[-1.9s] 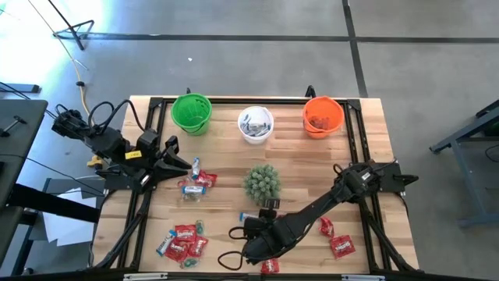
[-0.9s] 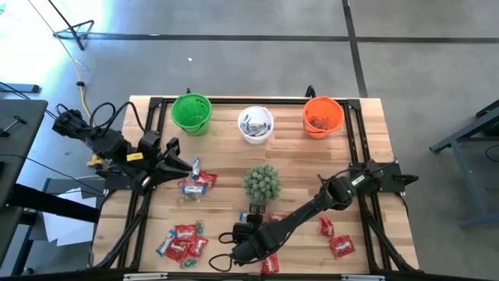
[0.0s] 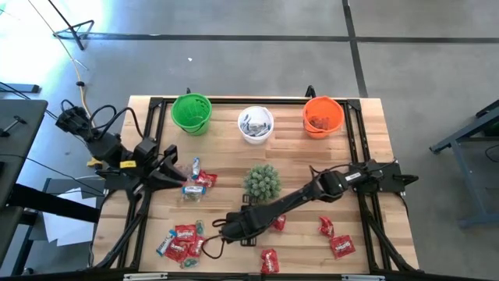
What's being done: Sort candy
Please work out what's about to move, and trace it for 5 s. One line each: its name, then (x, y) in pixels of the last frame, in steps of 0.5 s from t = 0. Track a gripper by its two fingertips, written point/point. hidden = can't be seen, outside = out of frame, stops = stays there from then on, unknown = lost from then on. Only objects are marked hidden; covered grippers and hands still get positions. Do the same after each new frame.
robot's left gripper: (185, 181)/(182, 185) (183, 184)/(180, 188) (183, 183)/(180, 187) (185, 178)/(182, 182) (188, 159)/(186, 164) (185, 139)/(184, 143) (173, 118)/(174, 122) (165, 112)/(165, 115) (151, 113)/(150, 116) (151, 112)/(149, 115) (157, 103)/(156, 105)
robot's right gripper: (246, 221)/(246, 214) (247, 222)/(247, 218) (246, 224)/(247, 223) (244, 204)/(245, 204) (249, 131)/(249, 130) (255, 114)/(255, 113) (254, 125)/(256, 119) (269, 150)/(272, 144) (272, 203)/(278, 198) (292, 209)/(299, 204) (318, 223)/(324, 219)

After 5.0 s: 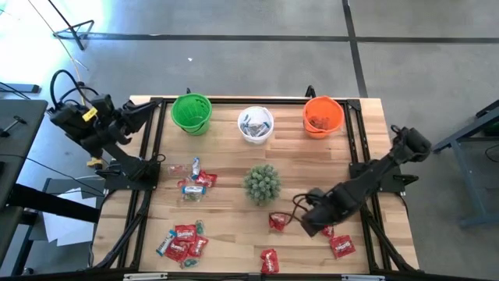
crumpled red candy packet: (326, 227) hidden (326, 227) (326, 226) (316, 216) (291, 176) (278, 164) (274, 160) (268, 150) (262, 142) (261, 141)
robot's left gripper: (157, 103)/(156, 105) (165, 107)/(165, 109) (169, 110)/(169, 113) (170, 112)/(170, 114) (182, 136)/(181, 141) (220, 152)/(221, 156) (247, 166)/(246, 171) (250, 147)/(250, 150) (250, 138)/(250, 139) (258, 145)/(258, 146) (258, 142)/(258, 144)
robot's right gripper: (318, 223)/(324, 219) (324, 222)/(329, 218) (326, 230)/(331, 227) (328, 227)/(328, 226) (317, 221)/(317, 221) (294, 178)/(294, 178) (275, 163)/(275, 162) (275, 163)/(275, 163) (273, 150)/(273, 150) (263, 141)/(263, 141) (263, 142)/(263, 142)

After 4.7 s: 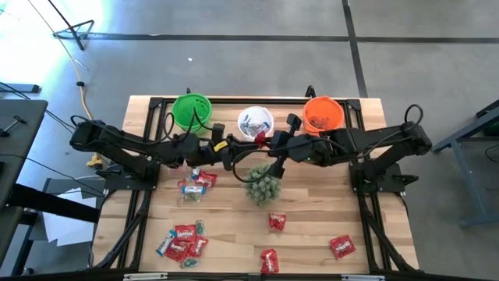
crumpled red candy packet: (260, 140) (262, 141) (264, 143) (264, 143) (259, 142) (254, 141) (255, 141) (228, 122) (194, 102) hidden hidden
robot's left gripper: (259, 143)/(259, 145) (258, 141)/(258, 143) (258, 141)/(259, 147) (258, 139)/(259, 145) (258, 136)/(259, 141) (258, 137)/(259, 141) (259, 140)/(259, 141) (236, 115)/(236, 115) (186, 92)/(187, 92) (194, 106)/(196, 107) (204, 116)/(207, 118)
robot's right gripper: (261, 142)/(261, 142) (263, 144)/(263, 144) (263, 146)/(263, 146) (266, 146)/(266, 146) (259, 147)/(259, 147) (253, 148)/(253, 148) (256, 149)/(257, 147) (273, 155)/(276, 146) (279, 159)/(283, 152) (279, 158)/(283, 152) (280, 164)/(285, 158)

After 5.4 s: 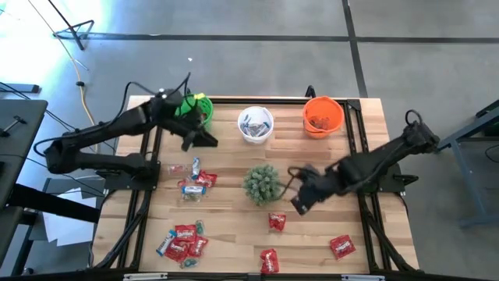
flat red candy packet: (342, 247) (342, 247) (343, 247) (346, 248) (349, 250) hidden hidden (269, 161) (245, 139) (242, 139) (230, 146)
robot's left gripper: (217, 143)/(217, 146) (215, 158)/(213, 161) (213, 168)/(210, 171) (213, 168)/(211, 172) (214, 166)/(211, 170) (213, 166)/(210, 169) (211, 165)/(207, 169) (214, 157)/(210, 163) (217, 145)/(215, 151) stops
robot's right gripper: (298, 201)/(304, 197) (327, 238)/(334, 236) (335, 247)/(343, 246) (346, 247)/(353, 245) (351, 248)/(353, 248) (346, 246)/(347, 246) (308, 223)/(309, 223) (267, 162)/(267, 162) (244, 135)/(244, 135) (244, 136)/(244, 136) (229, 146)/(229, 146)

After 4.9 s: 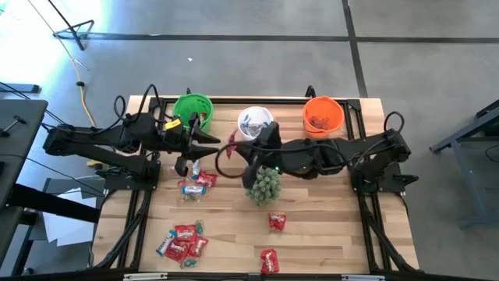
flat red candy packet: (232, 144) (225, 154) (224, 167) (224, 166) (223, 164) (218, 163) (214, 162) (211, 160) (205, 148) (191, 101) hidden
robot's left gripper: (220, 143)/(219, 150) (209, 157)/(204, 163) (217, 162)/(211, 169) (217, 162)/(211, 168) (218, 159)/(213, 166) (217, 158)/(211, 164) (216, 161)/(211, 165) (212, 165)/(212, 166) (206, 154)/(206, 154) (191, 100)/(192, 100) (192, 109)/(195, 111)
robot's right gripper: (232, 144)/(232, 144) (224, 155)/(224, 155) (224, 170)/(224, 170) (225, 168)/(225, 168) (224, 166)/(224, 166) (217, 166)/(217, 166) (216, 162)/(216, 162) (217, 160)/(217, 159) (229, 160)/(231, 150) (251, 161)/(255, 153) (260, 172)/(264, 164)

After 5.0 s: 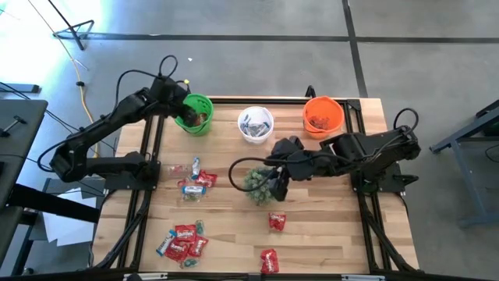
small red candy packet: (277, 222) (277, 222) hidden hidden hidden hidden hidden (221, 184) (214, 178) (210, 188) (208, 183)
robot's left gripper: (192, 109)/(195, 111) (204, 144)/(204, 146) (200, 155)/(198, 158) (194, 173)/(190, 176) (182, 190)/(176, 193) (168, 208)/(160, 211) (181, 201)/(175, 205) (200, 174)/(198, 180) (204, 181)/(201, 188) (206, 175)/(203, 182) (208, 184)/(204, 191)
robot's right gripper: (260, 172)/(264, 164) (288, 193)/(294, 188) (283, 225)/(287, 218) (274, 229)/(276, 221) (273, 227)/(274, 220) (274, 237)/(274, 236) (254, 220)/(254, 220) (220, 187)/(220, 187) (215, 180)/(215, 180) (210, 189)/(210, 189) (208, 183)/(208, 183)

